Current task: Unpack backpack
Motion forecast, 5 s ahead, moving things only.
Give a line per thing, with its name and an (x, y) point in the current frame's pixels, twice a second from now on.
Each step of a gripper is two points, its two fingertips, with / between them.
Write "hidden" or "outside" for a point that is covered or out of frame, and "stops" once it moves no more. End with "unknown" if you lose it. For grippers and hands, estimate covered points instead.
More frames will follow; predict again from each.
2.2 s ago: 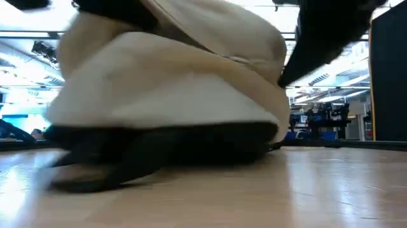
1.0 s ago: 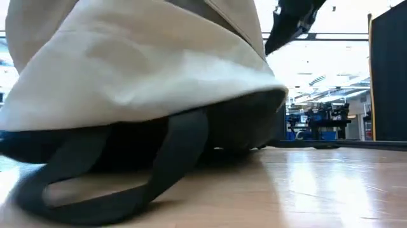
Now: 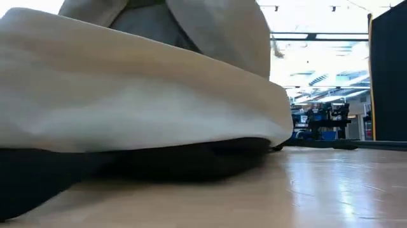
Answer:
beige and black backpack: (143, 89) (156, 92) (188, 98) (207, 85) (213, 85) (223, 89) (230, 91) (235, 92) (235, 89) (233, 91) (232, 93)
left gripper: outside outside outside outside (149, 57)/(140, 60) (127, 57)/(118, 63) (125, 74)/(118, 78) (128, 87)/(122, 90) (130, 89)/(124, 93) (132, 91)/(126, 95) (133, 92)/(127, 96)
right gripper: outside (194, 54)/(207, 63) (232, 76)/(242, 89) (270, 111)/(280, 120) (273, 114)/(283, 124) (280, 111)/(289, 120) (276, 105)/(286, 113) (267, 99)/(277, 105) (259, 93)/(269, 99) (247, 89)/(257, 96) (237, 86)/(247, 92)

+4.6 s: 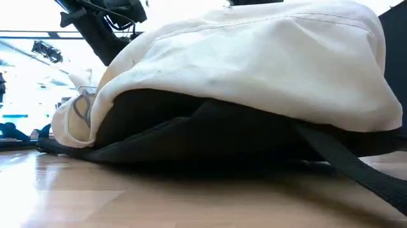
beige and black backpack: (232, 92) (232, 93) (228, 96) (225, 99) (219, 101) (210, 100) (204, 100) (205, 99) (212, 101) stops
left gripper: (132, 92)/(126, 95) (134, 92)/(127, 96) (136, 94)/(130, 97) (139, 95)/(133, 99) (144, 92)/(138, 95) (151, 81)/(145, 84) (149, 77)/(142, 80) (150, 80)/(143, 84) (161, 94)/(149, 98) (183, 104)/(163, 111) (188, 105)/(169, 114)
right gripper: (245, 89)/(254, 95) (235, 85)/(245, 92) (228, 83)/(237, 89) (221, 81)/(229, 86) (224, 84)/(232, 88) (244, 96)/(252, 100) (229, 96)/(236, 100) (215, 95)/(223, 99) (223, 94)/(231, 98) (217, 87)/(227, 92) (240, 84)/(249, 89)

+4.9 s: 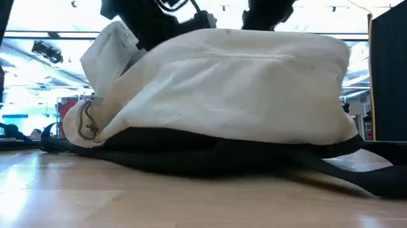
beige and black backpack: (213, 101) (213, 101) (213, 104) (213, 109) (213, 111) (212, 112) (208, 107) (204, 104) (204, 105) (202, 106) (184, 96)
left gripper: (188, 104)/(169, 114) (188, 109)/(169, 116) (188, 113)/(170, 120) (189, 117)/(172, 124) (192, 121)/(175, 127) (194, 122)/(177, 129) (191, 115)/(171, 122) (177, 108)/(155, 117) (174, 108)/(151, 117) (169, 108)/(147, 117) (160, 99)/(139, 107)
right gripper: (235, 82)/(245, 87) (258, 91)/(268, 97) (262, 103)/(273, 108) (254, 117)/(267, 120) (254, 119)/(267, 122) (256, 119)/(268, 122) (258, 110)/(271, 113) (247, 97)/(259, 101) (244, 118)/(253, 121) (242, 121)/(251, 124) (239, 94)/(247, 98)

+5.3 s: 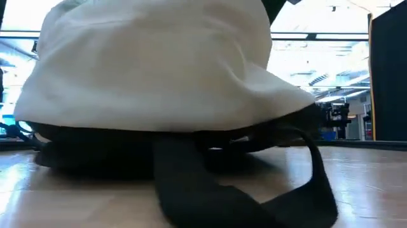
beige and black backpack: (162, 82) (160, 82) (161, 88) (162, 93) (161, 95) (159, 95) (158, 96) (158, 99) (154, 99) (135, 103) (125, 106)
left gripper: (153, 85)/(134, 92) (153, 85)/(134, 92) (154, 93)/(135, 100) (155, 101)/(136, 108) (153, 106)/(134, 112) (147, 107)/(128, 114) (141, 113)/(122, 119) (142, 122)/(123, 128) (142, 124)/(122, 130) (127, 121)/(108, 127) (116, 123)/(97, 129)
right gripper: (235, 60)/(242, 65) (233, 60)/(240, 65) (225, 72)/(233, 79) (216, 84)/(225, 93) (226, 100)/(236, 109) (247, 120)/(259, 126) (254, 131)/(266, 137) (247, 139)/(258, 144) (240, 140)/(251, 145) (233, 130)/(242, 134) (230, 127)/(237, 131)

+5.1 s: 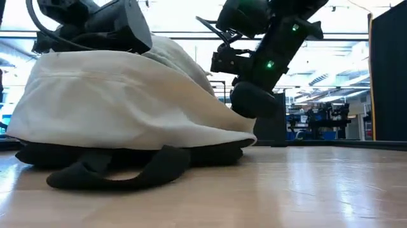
beige and black backpack: (124, 106) (126, 92) (111, 60) (111, 47) (121, 46) (128, 44) (124, 43) (114, 43) (113, 46) (122, 53) (127, 68)
left gripper: (114, 124)/(95, 130) (143, 114)/(124, 120) outside outside outside outside outside outside outside outside outside
right gripper: (229, 127)/(237, 130) (205, 89)/(211, 92) outside outside outside outside outside outside outside outside outside

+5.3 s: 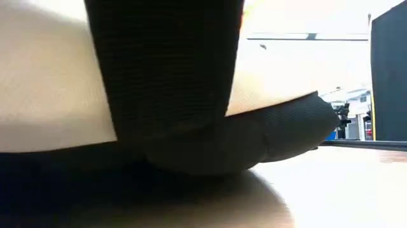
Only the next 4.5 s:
beige and black backpack: (130, 76) (130, 76) (130, 79) (119, 82) (102, 83) (102, 85) (102, 86) stops
clear pouch with orange zipper: (207, 32) (235, 28) (248, 32) (257, 49) (266, 72) (293, 101) (320, 130) (331, 142) stops
right gripper: outside outside outside outside (263, 14)/(268, 15) (277, 43)/(282, 43) (291, 72)/(296, 72) (252, 41)/(256, 43) outside outside

